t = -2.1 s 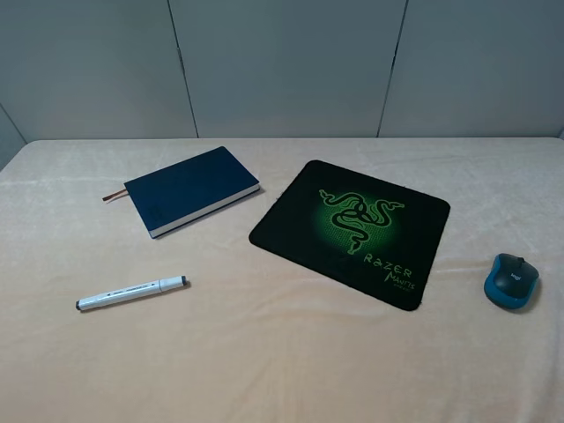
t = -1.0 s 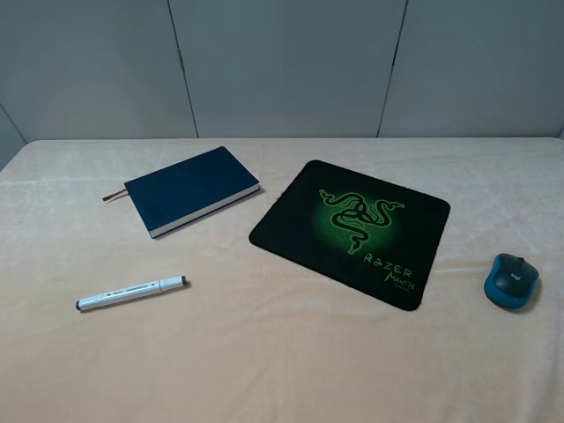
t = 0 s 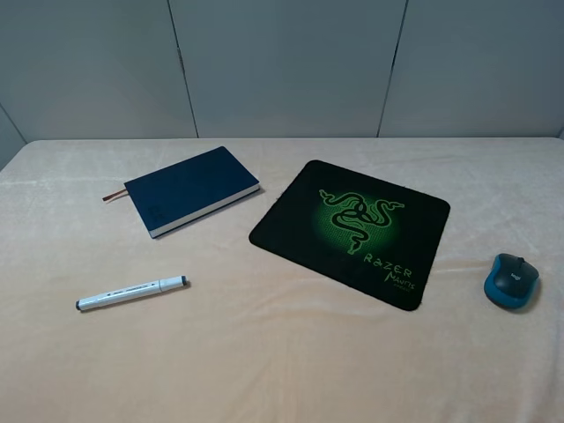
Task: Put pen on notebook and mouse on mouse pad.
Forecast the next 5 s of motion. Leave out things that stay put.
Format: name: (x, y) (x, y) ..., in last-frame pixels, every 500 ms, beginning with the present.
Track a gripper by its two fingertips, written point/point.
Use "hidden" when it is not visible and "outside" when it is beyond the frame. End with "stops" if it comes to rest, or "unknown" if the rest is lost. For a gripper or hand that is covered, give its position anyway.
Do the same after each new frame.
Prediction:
white marker pen: (131, 293) (131, 293) (131, 293) (131, 293) (131, 293) (131, 293) (131, 293) (131, 293) (131, 293) (127, 279) (122, 264)
left gripper: outside outside outside (63, 242)/(39, 202) (122, 262)/(102, 224) (144, 290)/(126, 255) (146, 309)/(128, 276) (145, 312)/(129, 283) (143, 314)/(131, 290) (136, 297)/(127, 277) (129, 280)/(122, 265)

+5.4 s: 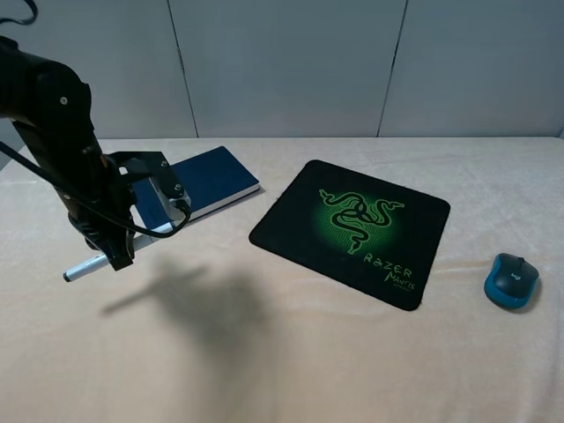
white marker pen: (119, 252) (126, 198) (164, 181) (188, 181) (190, 179) (187, 175) stops
left gripper: (123, 267)/(118, 255) (132, 208)/(126, 197) (173, 188)/(166, 180) (197, 189)/(191, 181) (207, 189)/(191, 176) (211, 186)/(185, 166) (204, 177)/(180, 159) (171, 140)/(126, 106) (113, 94)/(58, 54) outside outside

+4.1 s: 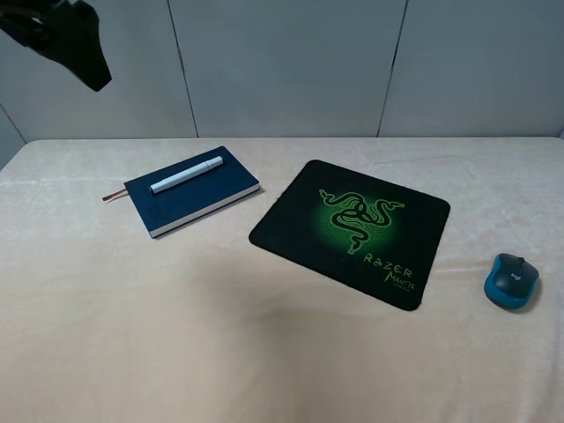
right gripper: outside outside outside outside outside outside outside outside (505, 233)/(562, 256) (468, 259)/(550, 280) (468, 268)/(547, 289)

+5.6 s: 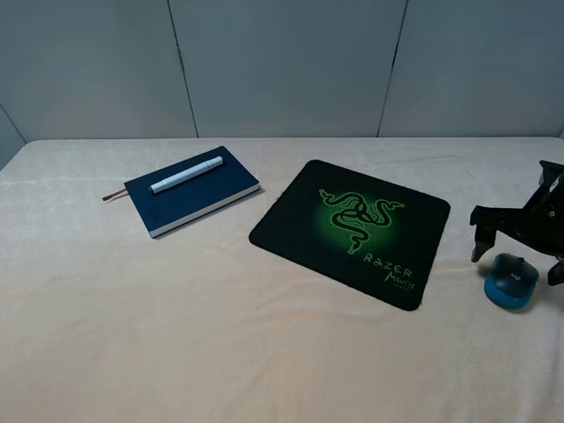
blue and black computer mouse: (511, 281) (511, 281) (514, 278) (516, 275) (520, 252) (495, 220) (433, 187) (386, 189) (380, 203) (375, 216) (375, 217)
right gripper: (473, 260)/(550, 283) (468, 272)/(543, 294) (478, 270)/(542, 289) (487, 268)/(540, 284) (491, 245)/(545, 261) (467, 213)/(519, 226) (409, 183)/(455, 190) (363, 188)/(406, 190) (356, 205)/(403, 205) (348, 222)/(400, 220) (358, 202)/(421, 197)

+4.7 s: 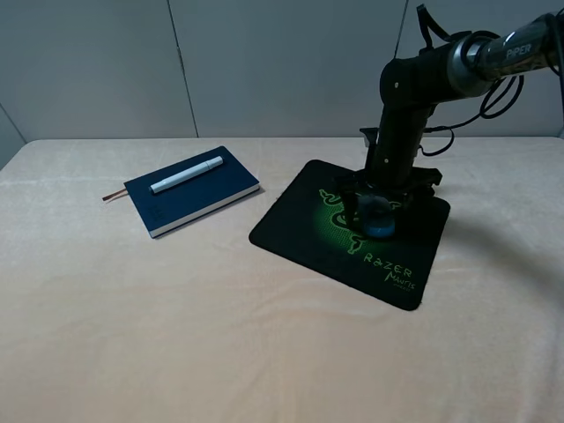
right gripper: (348, 223)/(410, 219) (366, 186)/(430, 180) (365, 162)/(434, 152) (384, 206)/(459, 183) (460, 258)/(553, 234) (545, 317)/(562, 293) outside outside outside outside outside

